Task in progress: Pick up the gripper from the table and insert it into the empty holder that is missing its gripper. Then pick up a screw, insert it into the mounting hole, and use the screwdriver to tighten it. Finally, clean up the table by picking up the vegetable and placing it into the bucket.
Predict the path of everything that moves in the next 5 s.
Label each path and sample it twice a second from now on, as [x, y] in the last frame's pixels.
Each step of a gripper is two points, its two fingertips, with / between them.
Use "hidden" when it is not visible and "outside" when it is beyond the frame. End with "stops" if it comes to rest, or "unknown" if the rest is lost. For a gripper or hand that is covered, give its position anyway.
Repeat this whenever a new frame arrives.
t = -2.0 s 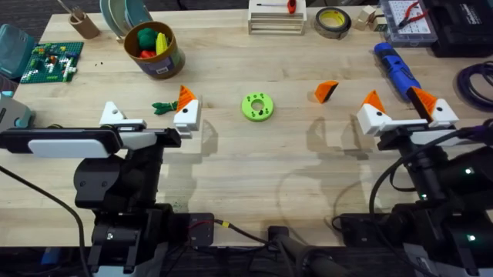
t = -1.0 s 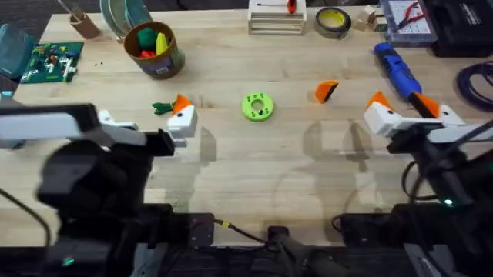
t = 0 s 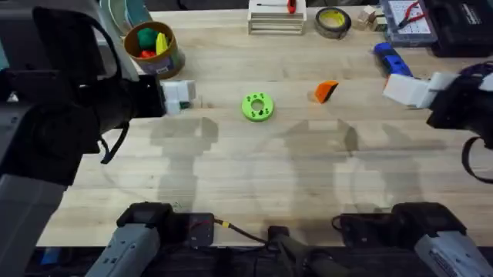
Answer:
left gripper: [116, 99]/[183, 88] [130, 100]/[189, 94] [144, 101]/[195, 97] [157, 99]/[187, 96] [143, 88]/[177, 82] [114, 80]/[178, 68] [101, 73]/[173, 58] [91, 69]/[169, 51] [94, 75]/[172, 58] [99, 56]/[178, 37] [108, 60]/[194, 48]

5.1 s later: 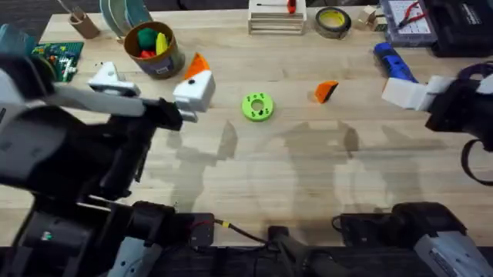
left gripper: [109, 62]/[198, 52] [129, 83]/[210, 77] [135, 85]/[212, 79] [140, 87]/[214, 81] [150, 92]/[221, 90] [160, 96]/[228, 98] [170, 99]/[236, 107] [182, 98]/[249, 120] [197, 100]/[260, 138] [207, 103]/[266, 149] [211, 105]/[267, 155]
right gripper: [386, 85]/[422, 88] [386, 85]/[422, 88] [386, 85]/[422, 88] [386, 85]/[422, 88] [386, 85]/[422, 88] [386, 85]/[422, 88] [386, 85]/[422, 88] [386, 85]/[422, 88] [386, 85]/[422, 89] [379, 89]/[414, 91] [362, 95]/[393, 95]

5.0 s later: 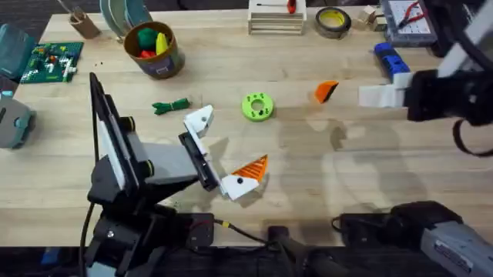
orange gripper finger with black pad: [326, 92] [326, 92] [326, 92] [326, 92] [326, 92] [326, 92] [326, 92] [327, 88] [328, 83] [334, 75] [339, 73]
right gripper: [362, 95]/[393, 95] [344, 84]/[371, 79] [329, 87]/[354, 81] [317, 95]/[338, 86] [315, 95]/[335, 86] [315, 95]/[335, 86] [316, 95]/[334, 87] [320, 90]/[334, 85] [325, 84]/[334, 82] [333, 74]/[340, 76] [342, 71]/[347, 75]

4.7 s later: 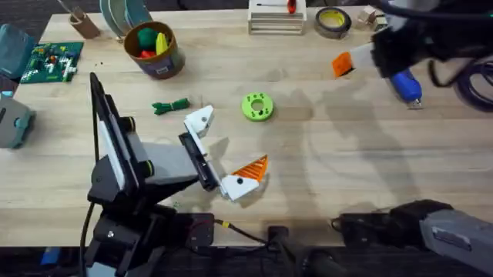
orange gripper finger with black pad: [344, 65] [334, 81] [320, 97] [293, 114] [266, 131] [245, 143] [239, 141] [233, 138] [227, 133] [225, 127] [235, 103]
left gripper: [211, 105]/[267, 155] [211, 105]/[267, 155] [213, 107]/[268, 158] [220, 113]/[270, 170] [227, 119]/[271, 181] [231, 122]/[273, 189] [229, 120]/[272, 184] [226, 118]/[272, 178] [222, 114]/[271, 171] [216, 110]/[269, 163] [216, 109]/[270, 161]
right gripper: [346, 62]/[352, 65] [338, 78]/[342, 84] [326, 94]/[328, 101] [300, 107]/[303, 114] [275, 120]/[277, 128] [254, 129]/[257, 137] [248, 125]/[251, 134] [241, 122]/[245, 130] [235, 115]/[240, 124] [232, 107]/[237, 117] [244, 87]/[247, 96]

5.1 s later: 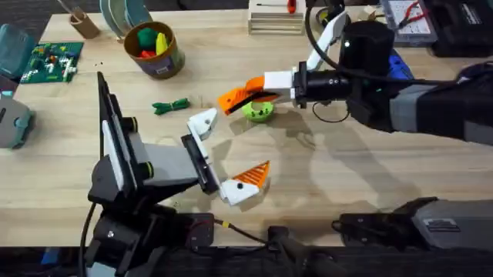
orange gripper finger with black pad: [236, 99] [235, 98] [231, 106] [224, 109] [219, 110] [213, 114] [206, 116] [201, 113] [201, 113] [202, 114] [206, 118]
left gripper: [216, 109]/[270, 161] [210, 105]/[267, 153] [206, 104]/[264, 146] [205, 103]/[264, 146] [203, 101]/[263, 143] [203, 101]/[263, 145] [201, 101]/[261, 144] [193, 99]/[257, 135] [193, 99]/[257, 135] [195, 100]/[257, 136] [203, 102]/[262, 144]
right gripper: [246, 84]/[249, 93] [245, 82]/[249, 92] [243, 89]/[246, 98] [235, 91]/[239, 100] [228, 93]/[232, 102] [221, 96]/[225, 106] [212, 98]/[216, 108] [204, 96]/[208, 106] [204, 96]/[208, 106] [205, 99]/[209, 108] [208, 108]/[212, 116]

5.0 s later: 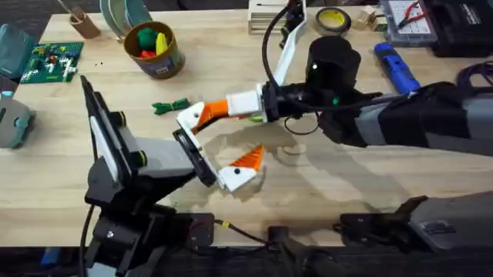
orange gripper finger with black pad: [206, 118] [210, 120] [214, 122] [217, 124] [219, 125] [221, 126] [227, 132] [234, 142] [234, 142] [229, 133] [220, 124]
left gripper: [203, 102]/[262, 144] [207, 105]/[264, 149] [211, 107]/[267, 155] [217, 109]/[269, 159] [228, 114]/[268, 157] [240, 118]/[267, 156] [250, 127]/[263, 148] [254, 135]/[257, 138] [254, 135]/[257, 138] [247, 125]/[250, 127] [237, 114]/[240, 116]
right gripper: [208, 108]/[212, 116] [211, 114]/[216, 123] [215, 120]/[221, 129] [218, 124]/[225, 133] [224, 117]/[230, 126] [230, 109]/[236, 119] [233, 103]/[239, 114] [232, 99]/[240, 111] [233, 91]/[236, 95] [250, 85]/[253, 88] [256, 92]/[259, 94]

